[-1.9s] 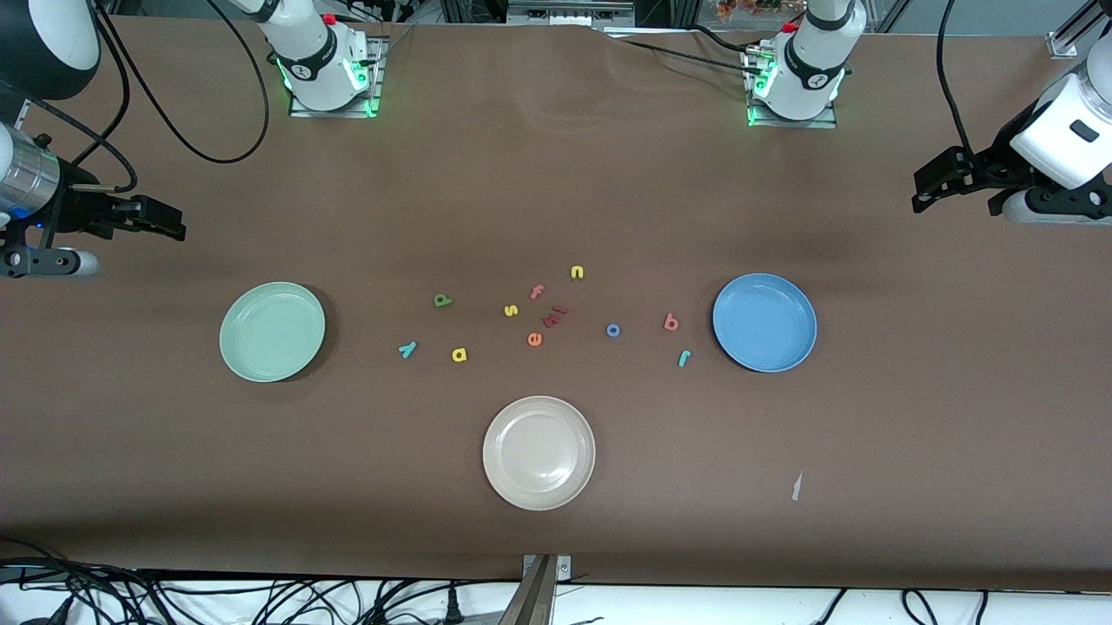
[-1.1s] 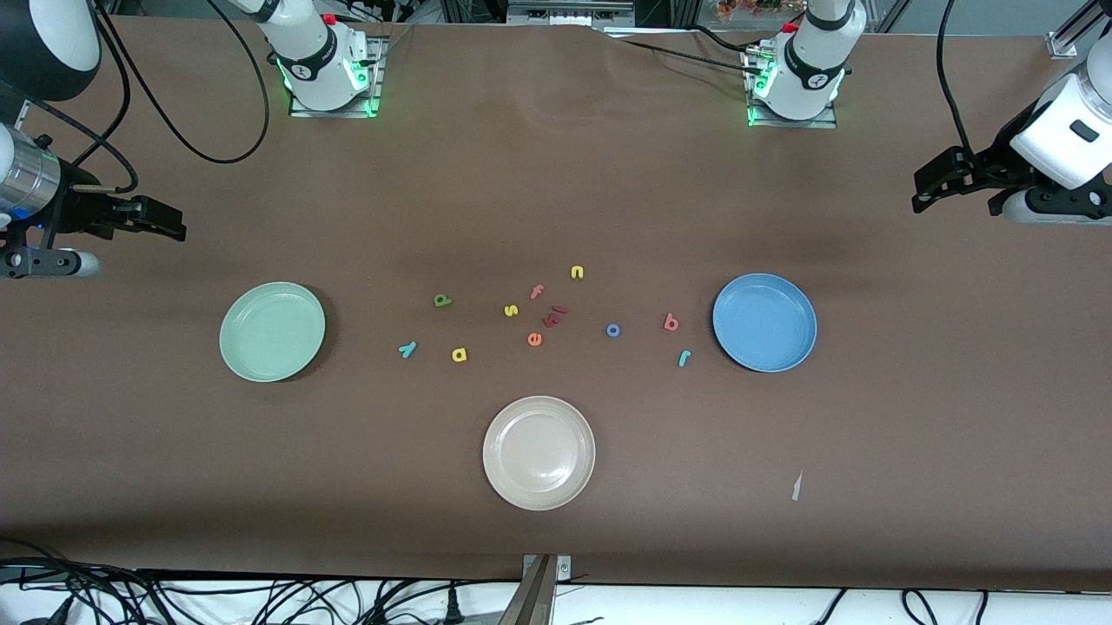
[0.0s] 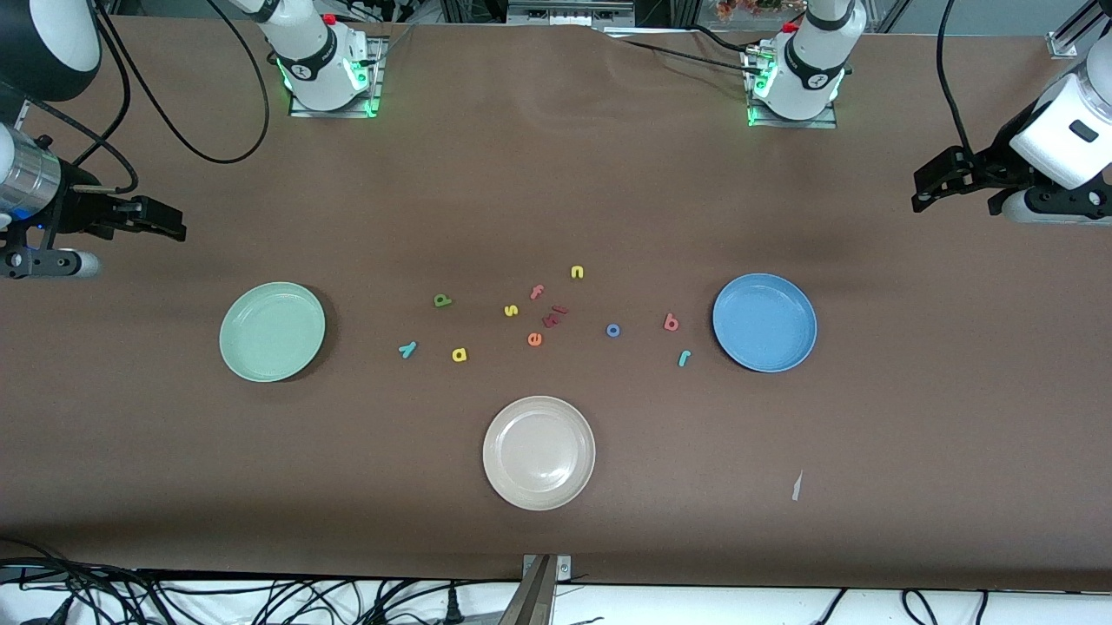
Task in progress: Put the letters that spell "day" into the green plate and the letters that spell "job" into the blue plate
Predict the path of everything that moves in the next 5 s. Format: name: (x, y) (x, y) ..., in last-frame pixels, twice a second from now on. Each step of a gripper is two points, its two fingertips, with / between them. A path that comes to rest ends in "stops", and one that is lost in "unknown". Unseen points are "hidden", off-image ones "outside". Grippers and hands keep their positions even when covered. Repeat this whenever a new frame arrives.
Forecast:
robot's left gripper: (915, 204)/(986, 207) (915, 204)/(986, 207) (915, 204)/(985, 206) (907, 196)/(975, 199) (875, 220)/(939, 230) (793, 302)/(848, 319) (703, 338)/(747, 358) (680, 346)/(710, 359) (666, 350)/(690, 361) (681, 360)/(685, 362) (707, 360)/(713, 362)
robot's right gripper: (116, 234)/(182, 235) (117, 234)/(182, 235) (117, 234)/(182, 236) (123, 238)/(187, 239) (150, 254)/(213, 256) (214, 287)/(272, 291) (283, 302)/(335, 318) (364, 329)/(401, 360) (396, 333)/(420, 372) (394, 331)/(416, 368) (395, 327)/(415, 360)

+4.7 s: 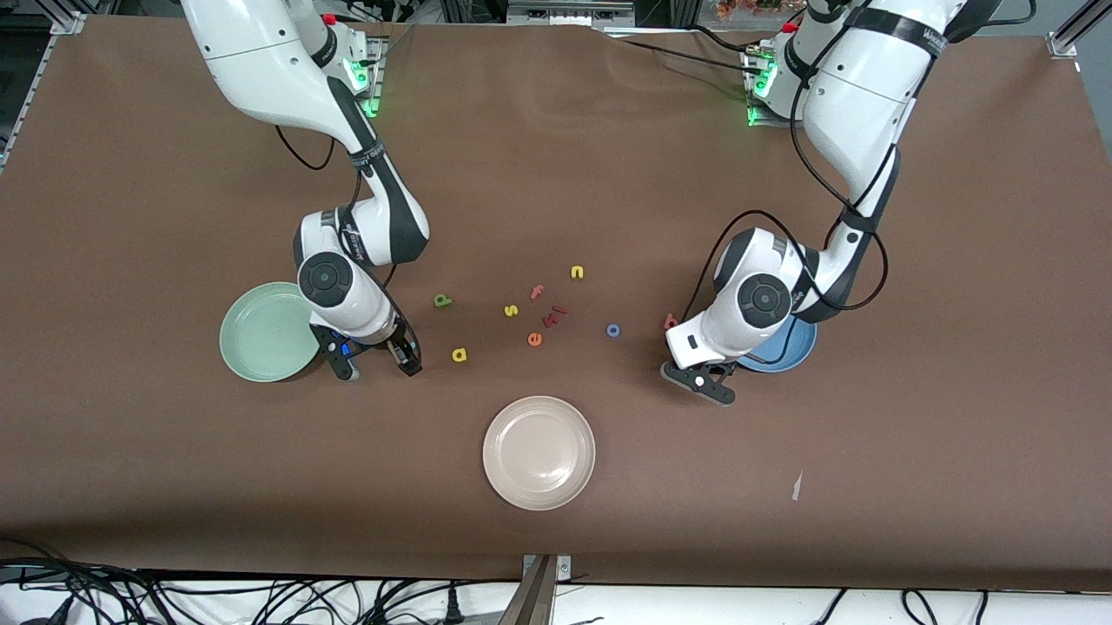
robot's left gripper: (684, 362)/(689, 364) (725, 351)/(730, 353) (763, 328)/(768, 330) (755, 321)/(778, 331) (710, 312)/(756, 325) (662, 314)/(708, 304) (650, 331)/(690, 314) (654, 329)/(686, 314) (656, 327)/(680, 316) (661, 325)/(674, 319) (674, 319)/(687, 313)
robot's right gripper: (394, 329)/(415, 364) (400, 329)/(416, 357) (404, 333)/(415, 351) (409, 340)/(412, 345) (382, 334)/(386, 338) (299, 314)/(304, 317) (268, 301)/(283, 307) (292, 296)/(328, 321) (373, 287)/(399, 322) (427, 280)/(445, 317) (428, 277)/(445, 313)

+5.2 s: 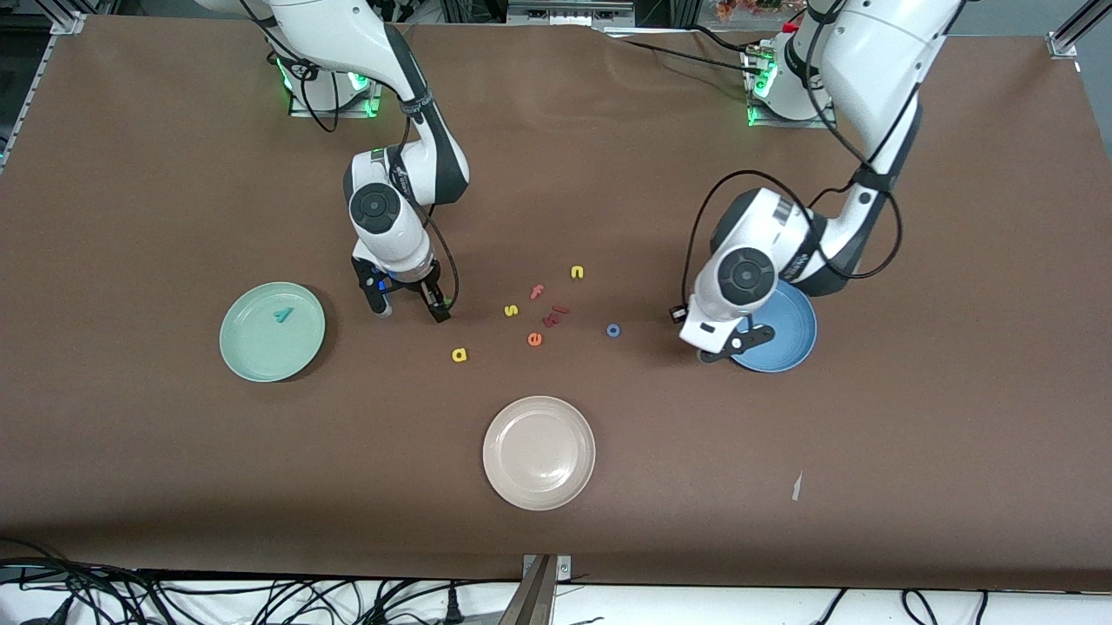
green letter d: (441, 300) (441, 300) hidden hidden hidden hidden (301, 302) hidden hidden (299, 314) (299, 314)
robot's left gripper: (692, 311)/(707, 305) (741, 307)/(756, 303) (737, 307)/(761, 302) (716, 317)/(762, 307) (660, 320)/(706, 308) (610, 325)/(655, 316) (591, 323)/(628, 316) (599, 327)/(629, 321) (599, 329)/(626, 324) (606, 330)/(619, 328) (638, 346)/(651, 343)
robot's right gripper: (427, 278)/(444, 314) (432, 282)/(448, 316) (439, 290)/(449, 312) (445, 298)/(449, 308) (398, 298)/(407, 308) (313, 299)/(326, 305) (277, 299)/(296, 303) (300, 303)/(344, 317) (372, 312)/(415, 327) (416, 330)/(461, 334) (431, 345)/(476, 341)

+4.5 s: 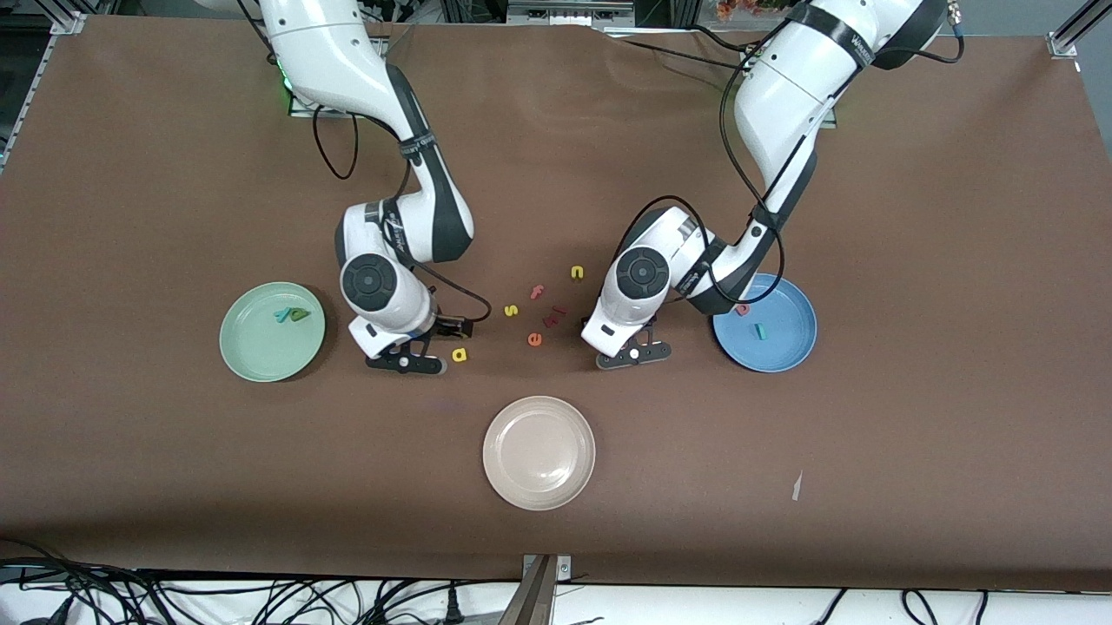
yellow letter a: (459, 354) (459, 354) (459, 354) (452, 357) (404, 351) (348, 339) (322, 334) (308, 332) stops
robot's left gripper: (606, 330)/(619, 328) (634, 345)/(647, 343) (707, 330)/(721, 329) (751, 305)/(765, 305) (771, 294)/(785, 294) (781, 301)/(822, 305) (822, 271)/(879, 283) (859, 248)/(926, 263) (918, 235)/(994, 248) (907, 227)/(978, 238) (910, 226)/(980, 236)
robot's right gripper: (414, 329)/(460, 334) (431, 345)/(475, 340) (440, 351)/(472, 347) (455, 352)/(467, 351) (399, 345)/(412, 344) (303, 320)/(316, 320) (266, 313)/(288, 315) (268, 312)/(314, 320) (284, 308)/(334, 315) (253, 304)/(306, 310) (168, 253)/(226, 259)

